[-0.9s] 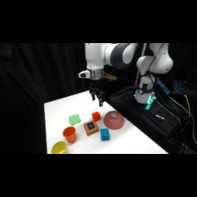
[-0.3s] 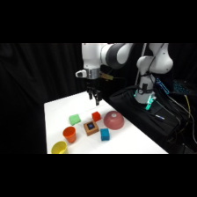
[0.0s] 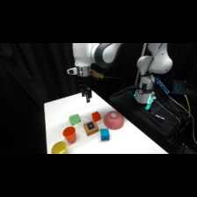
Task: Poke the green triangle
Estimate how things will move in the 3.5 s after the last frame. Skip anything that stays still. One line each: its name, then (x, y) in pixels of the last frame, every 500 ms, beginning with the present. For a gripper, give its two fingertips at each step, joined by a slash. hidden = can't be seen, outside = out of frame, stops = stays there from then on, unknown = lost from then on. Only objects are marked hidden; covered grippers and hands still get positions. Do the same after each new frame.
black two-finger gripper: (83, 96)/(88, 102) (74, 96)/(77, 100) (71, 98)/(72, 102) (73, 107)/(74, 110) (74, 116)/(75, 117) (72, 111)/(73, 112) (70, 106)/(70, 107) (69, 102)/(69, 104)

